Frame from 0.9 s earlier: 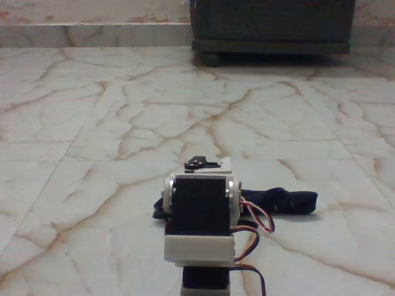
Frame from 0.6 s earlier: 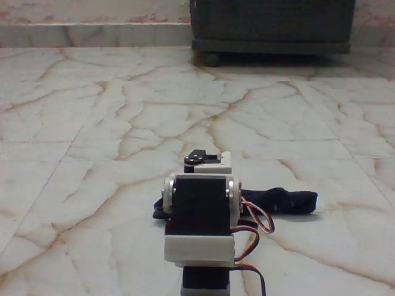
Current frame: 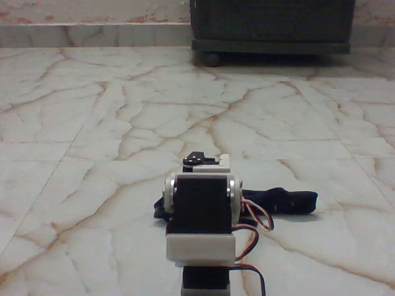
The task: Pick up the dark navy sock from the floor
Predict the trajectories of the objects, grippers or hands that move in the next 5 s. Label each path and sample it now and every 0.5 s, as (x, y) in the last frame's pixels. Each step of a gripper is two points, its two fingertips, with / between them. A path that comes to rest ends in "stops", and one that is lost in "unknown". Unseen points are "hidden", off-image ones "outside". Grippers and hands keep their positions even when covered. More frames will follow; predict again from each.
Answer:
dark navy sock: (236, 203) (236, 203) (236, 203) (236, 203) (236, 203) (238, 204) (237, 199) (235, 185) (240, 179) (246, 173) (241, 170)
gripper: (216, 163)/(216, 163) (219, 156)/(219, 156) (210, 185)/(210, 185) (205, 208)/(205, 204) (201, 240)/(201, 235) (207, 240)/(207, 240) (210, 234)/(210, 234) (225, 203)/(225, 203) (238, 183)/(238, 183) (235, 158)/(235, 157) (232, 156)/(232, 156)

